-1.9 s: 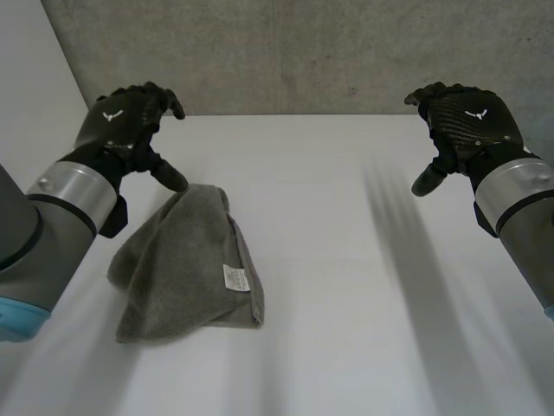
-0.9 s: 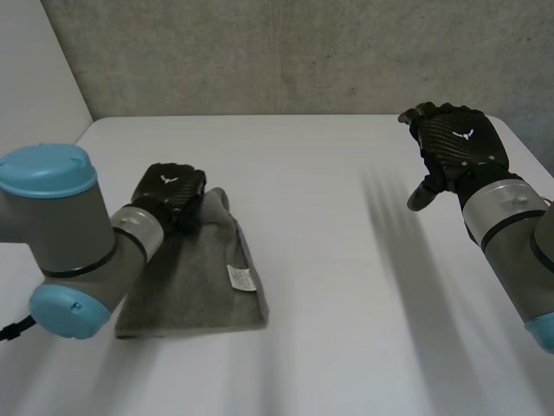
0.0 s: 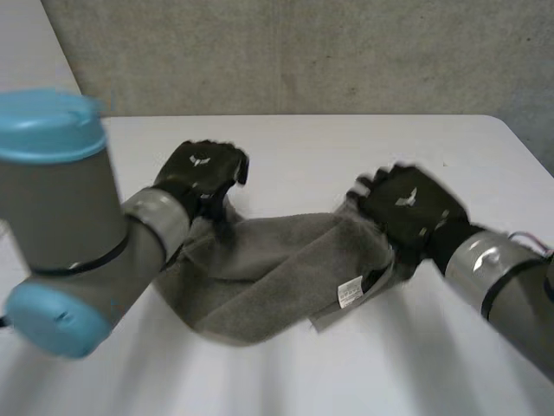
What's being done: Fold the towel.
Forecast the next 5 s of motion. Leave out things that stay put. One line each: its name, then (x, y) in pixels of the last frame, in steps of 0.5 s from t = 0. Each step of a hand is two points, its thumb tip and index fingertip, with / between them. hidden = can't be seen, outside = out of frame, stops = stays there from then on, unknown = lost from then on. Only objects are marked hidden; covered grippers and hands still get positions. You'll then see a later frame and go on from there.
gray towel: (278, 259) (278, 259) (278, 259) (278, 259) (278, 259) (280, 258) (281, 257) (281, 256) (281, 255) (279, 253) (278, 193)
left robot hand: (227, 242)/(242, 182) (156, 330)/(200, 276) (158, 334)/(203, 283) (164, 334)/(204, 278) (170, 308)/(201, 270) (177, 287)/(199, 260) (181, 273)/(197, 249) (176, 273)/(193, 248) (168, 271)/(184, 249) (136, 264)/(148, 246) (117, 259)/(126, 244)
right robot hand: (402, 277)/(350, 196) (378, 349)/(315, 288) (347, 324)/(313, 290) (347, 315)/(321, 282) (344, 317)/(319, 288) (333, 322)/(311, 301) (324, 322)/(302, 301) (318, 317)/(299, 300) (332, 307)/(314, 290) (406, 273)/(391, 261) (451, 252)/(437, 244)

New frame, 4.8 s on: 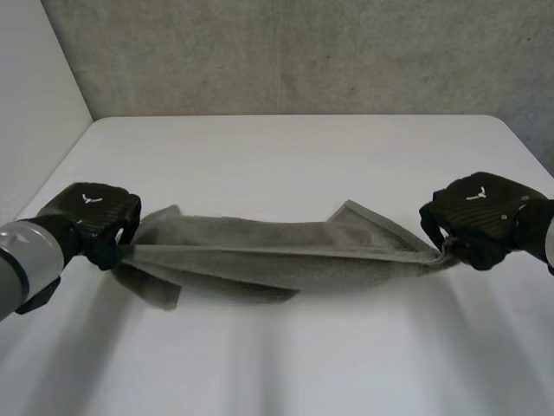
gray towel: (278, 252) (279, 103) (274, 203) (302, 234) (312, 244) (314, 252) (314, 252) (314, 239) (313, 218) (293, 210) (278, 207)
left robot hand: (117, 259)/(126, 244) outside (164, 282)/(180, 263) (161, 285)/(184, 246) (186, 285)/(216, 242) (206, 283)/(238, 245) (209, 283)/(236, 251) (187, 244)/(208, 218) (150, 180)/(164, 159) (121, 135)/(134, 117) (101, 128)/(115, 110)
right robot hand: (451, 252)/(437, 244) outside (434, 216)/(421, 205) (508, 197)/(498, 184) (514, 212)/(504, 199) (502, 229)/(493, 215) (497, 232)/(486, 219) (506, 202)/(494, 189) (524, 148)/(511, 137) (491, 113)/(478, 100) (464, 109)/(450, 96)

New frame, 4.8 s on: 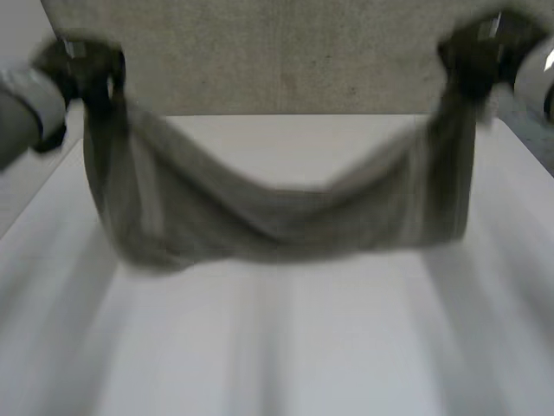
gray towel: (279, 206) (278, 207) (277, 208) (286, 252) (288, 262) (285, 266) (285, 267) (333, 270) (359, 274) (301, 284) (300, 285)
left robot hand: (104, 111)/(119, 94) (98, 153)/(110, 136) (92, 196)/(102, 178) (87, 210)/(96, 188) (104, 226)/(116, 207) (118, 241)/(131, 193) (120, 258)/(135, 196) (125, 266)/(141, 202) (127, 269)/(144, 205) (132, 272)/(150, 207) (150, 276)/(175, 208)
right robot hand: (464, 94)/(451, 81) (463, 131)/(449, 119) (462, 169)/(448, 157) (503, 190)/(489, 179) (479, 216)/(466, 202) (472, 220)/(444, 168) (467, 287)/(427, 218) (521, 267)/(496, 223) (469, 225)/(453, 196) (248, 311)/(223, 282) (350, 275)/(298, 197)

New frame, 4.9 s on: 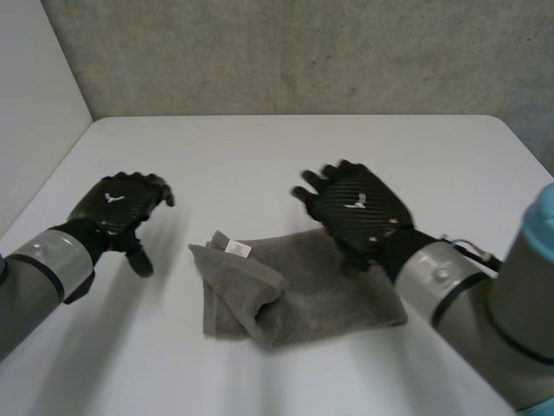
gray towel: (301, 285) (294, 285) (288, 285) (281, 286) (275, 289) (270, 292) (271, 286) (275, 277) (274, 277) (267, 288) (242, 290)
left robot hand: (146, 273)/(171, 204) (165, 288)/(192, 225) (183, 303)/(213, 246) (195, 315)/(229, 261) (185, 312)/(220, 252) (175, 309)/(212, 243) (186, 281)/(218, 218) (201, 247)/(229, 190) (201, 256)/(225, 190) (177, 329)/(201, 233) (115, 231)/(129, 136)
right robot hand: (348, 270)/(295, 192) (360, 294)/(309, 217) (371, 317)/(323, 242) (381, 334)/(335, 262) (379, 330)/(339, 266) (377, 325)/(344, 269) (375, 316)/(348, 269) (374, 307)/(352, 268) (373, 301)/(355, 268) (373, 301)/(355, 269) (270, 269)/(237, 230)

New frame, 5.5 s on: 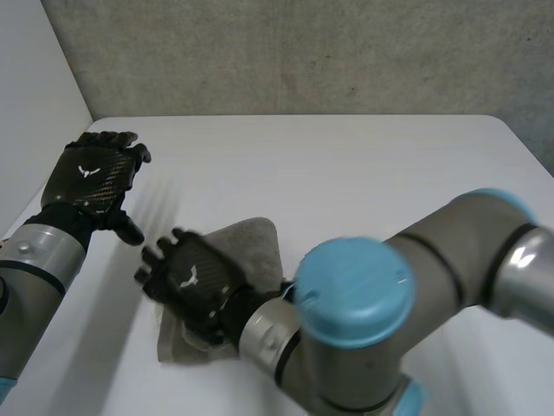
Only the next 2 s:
left robot hand: (138, 240)/(147, 159) (214, 299)/(227, 221) (203, 340)/(215, 270) (187, 336)/(201, 260) (162, 268)/(177, 186)
right robot hand: (194, 337)/(139, 276) (295, 288)/(261, 209) (289, 305)/(265, 233) (274, 305)/(250, 231) (302, 234)/(282, 147)

